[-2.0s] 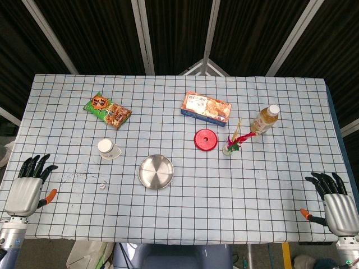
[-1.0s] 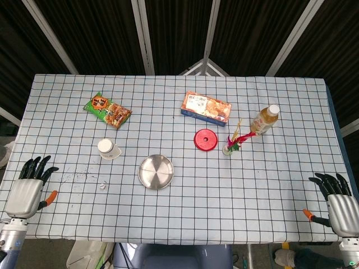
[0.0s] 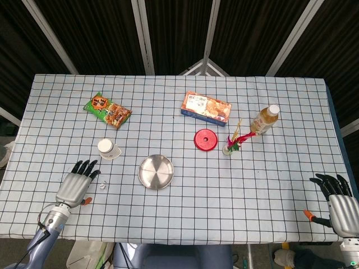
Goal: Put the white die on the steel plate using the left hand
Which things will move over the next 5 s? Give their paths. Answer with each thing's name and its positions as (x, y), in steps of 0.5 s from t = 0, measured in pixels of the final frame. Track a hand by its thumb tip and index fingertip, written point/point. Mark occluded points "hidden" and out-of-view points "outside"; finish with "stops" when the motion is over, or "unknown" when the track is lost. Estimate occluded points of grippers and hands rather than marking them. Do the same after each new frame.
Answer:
left robot hand: (91, 198)/(100, 173) (100, 200)/(109, 175) (97, 191)/(104, 171) (98, 193)/(104, 175) (98, 193)/(103, 178) (100, 192)/(105, 179) (101, 192)/(104, 181) (101, 192)/(104, 183) (100, 193)/(103, 184) (101, 191)/(103, 184) (103, 189)/(105, 183)

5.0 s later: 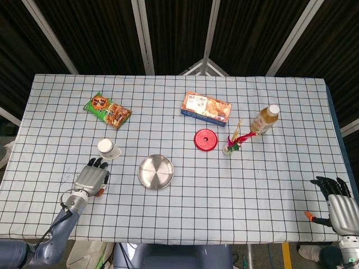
white die: (104, 186) (116, 187) (141, 171) (152, 171) (155, 170) hidden hidden (151, 170) stops
left robot hand: (103, 189)/(105, 183) (115, 189)/(118, 183) (140, 174)/(142, 169) (150, 174)/(153, 169) (154, 173)/(157, 168) (153, 176)/(157, 169) (149, 180)/(157, 166) (141, 170)/(150, 143) (98, 167)/(104, 138) (100, 160)/(103, 125) (102, 159)/(105, 127)
right robot hand: (305, 212)/(311, 181) (306, 211)/(312, 180) (309, 211)/(315, 180) (309, 211)/(317, 180) (310, 211)/(317, 180) (312, 211)/(319, 180) (312, 211)/(320, 180) (311, 211)/(319, 180) (309, 212)/(315, 181) stops

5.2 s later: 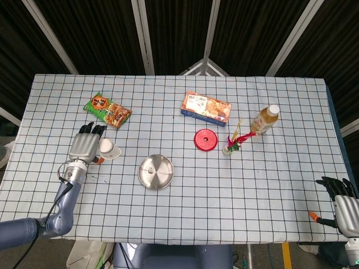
white paper cup: (109, 149) (109, 149) (110, 149) (109, 151) (115, 148) (131, 151) (151, 163) (156, 167) (159, 170) (164, 175) (162, 171)
round steel plate: (156, 171) (156, 171) (156, 171) (156, 171) (156, 171) (156, 171) (156, 171) (156, 171) (158, 173) (162, 176) (161, 175)
left robot hand: (103, 159)/(106, 127) (106, 156)/(110, 136) (108, 154)/(111, 137) (107, 155)/(110, 139) (111, 152)/(114, 136) (127, 157)/(131, 140) (148, 168)/(154, 152) (153, 173)/(159, 158) (158, 177)/(164, 163) (162, 182)/(169, 168) (159, 177)/(166, 164)

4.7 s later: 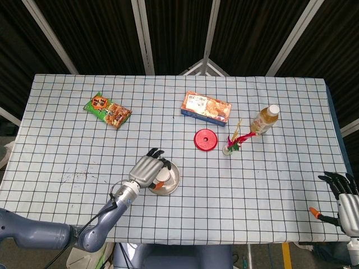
white paper cup: (164, 176) (160, 167) (164, 173) (161, 178) (156, 173) (158, 169) (159, 176) (156, 178) (158, 173) (161, 169) (147, 163)
round steel plate: (163, 178) (159, 173) (162, 176) (163, 179) (158, 175) stops
left robot hand: (162, 183)/(169, 169) (156, 173)/(164, 160) (161, 180)/(169, 167) (159, 186)/(167, 172) (153, 179)/(161, 166) (154, 176)/(163, 163) (156, 183)/(165, 170) (153, 184)/(162, 172) (155, 179)/(164, 166) (158, 176)/(166, 162) (145, 170)/(152, 155)

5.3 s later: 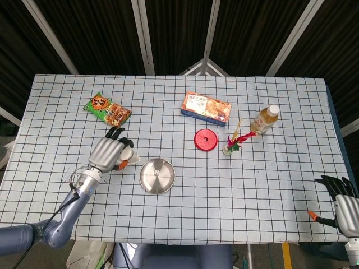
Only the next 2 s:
white paper cup: (129, 155) (107, 151) (111, 152) stops
left robot hand: (127, 161)/(132, 147) (105, 156)/(108, 142) (105, 164)/(111, 137) (80, 180)/(81, 144) (49, 195)/(45, 161)

